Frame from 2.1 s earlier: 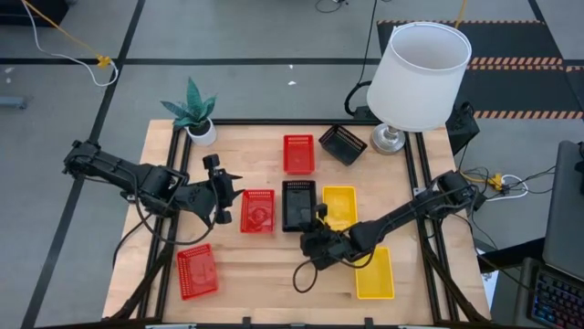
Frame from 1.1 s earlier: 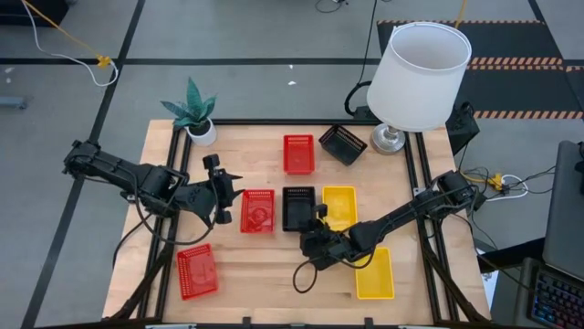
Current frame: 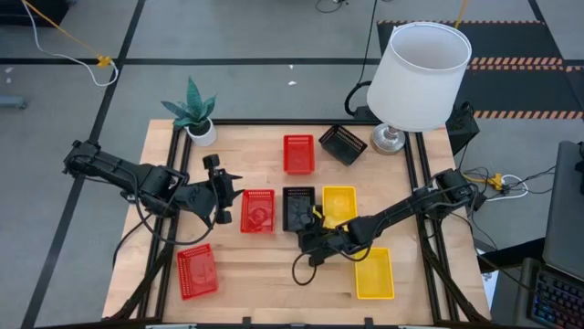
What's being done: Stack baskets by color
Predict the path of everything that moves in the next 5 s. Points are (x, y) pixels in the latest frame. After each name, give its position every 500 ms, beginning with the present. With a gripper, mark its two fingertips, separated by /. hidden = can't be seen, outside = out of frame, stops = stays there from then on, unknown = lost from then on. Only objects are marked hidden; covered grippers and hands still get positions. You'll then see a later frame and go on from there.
red plastic basket: (298, 154) (298, 154) (298, 154) (298, 154) (298, 154) (298, 154) (298, 154) (297, 155) (295, 155) (291, 153) (277, 151)
robot's left gripper: (243, 177)/(245, 189) (243, 177)/(245, 189) (241, 164)/(245, 175) (247, 167)/(250, 178) (274, 162)/(276, 173) (288, 163)/(288, 172) (290, 167)/(290, 176) (289, 167)/(289, 175) (289, 168)/(289, 174) (285, 168)/(285, 169) (270, 169)/(270, 170)
robot's right gripper: (294, 231)/(294, 231) (293, 231)/(293, 230) (301, 227)/(301, 227) (306, 225)/(306, 225) (321, 223)/(321, 222) (327, 221)/(327, 220) stops

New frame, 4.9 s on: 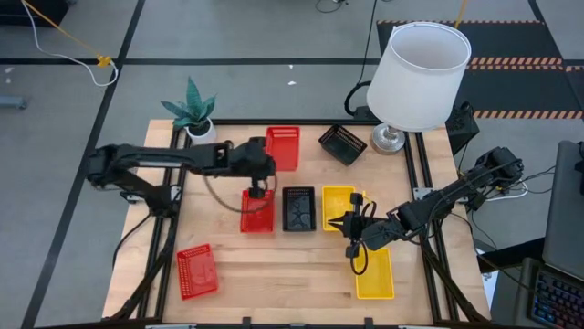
red plastic basket: (282, 149) (262, 163) (252, 183) (249, 195) (252, 204) (254, 209) stops
robot's left gripper: (276, 168)/(276, 169) (254, 184)/(254, 185) (246, 207)/(246, 208) (241, 223)/(241, 224) (248, 233)/(248, 233) (248, 232)/(248, 234) (251, 237)/(251, 239) (253, 238)/(253, 239) (251, 231)/(251, 232) stops

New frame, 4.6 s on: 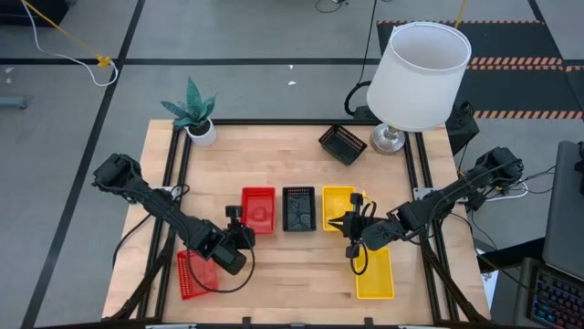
robot's left gripper: (252, 229)/(252, 231) (252, 225)/(252, 233) (253, 224)/(253, 235) (237, 228)/(238, 240) (222, 248)/(222, 261) (222, 269)/(222, 278) (212, 289)/(212, 297) (201, 297)/(203, 308) (200, 287)/(203, 302) (200, 289)/(201, 299) (203, 294)/(203, 296)

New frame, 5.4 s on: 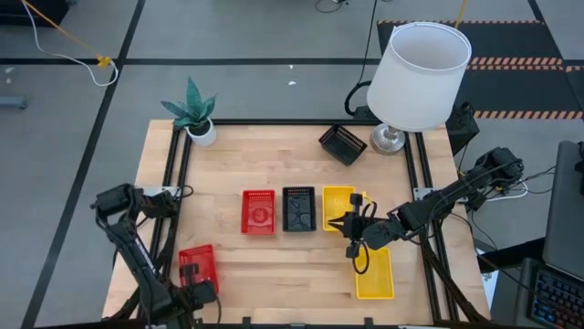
red plastic basket: (198, 271) (199, 267) (209, 251) (220, 231) (229, 209) (236, 191) (245, 197) (251, 206) (255, 209) stops
robot's left gripper: (204, 295)/(204, 296) (202, 289)/(202, 290) (209, 276)/(209, 277) (218, 255)/(218, 255) (225, 232)/(225, 233) (236, 209)/(236, 210) (246, 218)/(246, 219) (252, 228)/(252, 229) (254, 229)/(254, 230) (255, 225)/(255, 227) (257, 221)/(257, 228)

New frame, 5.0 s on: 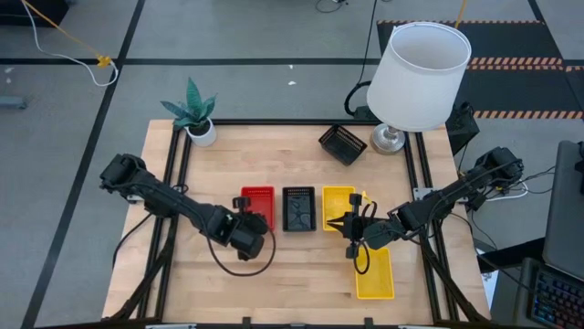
robot's right gripper: (326, 222)/(326, 221) (325, 212)/(326, 212) (335, 185)/(335, 185) (343, 151)/(343, 150) (354, 152)/(353, 150) (354, 158)/(352, 153) (353, 162)/(350, 155) (353, 164)/(351, 159) (350, 160)/(349, 160) (341, 166)/(341, 166) (331, 177)/(331, 177)

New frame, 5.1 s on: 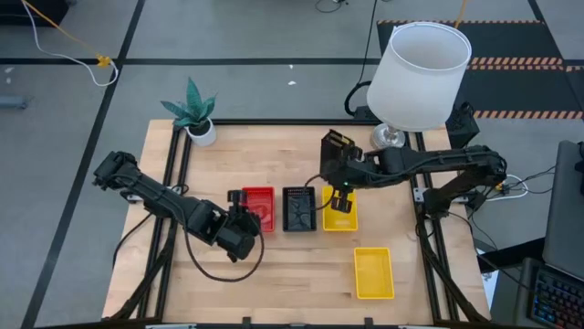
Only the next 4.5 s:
black plastic basket: (337, 151) (325, 165) (314, 180) (304, 192) (300, 199) (299, 203) (300, 206) stops
robot's left gripper: (253, 216)/(253, 224) (239, 194)/(240, 203) (231, 193)/(233, 202) stops
robot's right gripper: (329, 180)/(329, 180) (311, 205)/(311, 205) (301, 218)/(301, 218) (297, 220)/(297, 220) (294, 224)/(294, 224) (293, 226)/(293, 226) (300, 226)/(300, 226) (297, 228)/(297, 225) (294, 232)/(294, 229) (294, 230)/(294, 230)

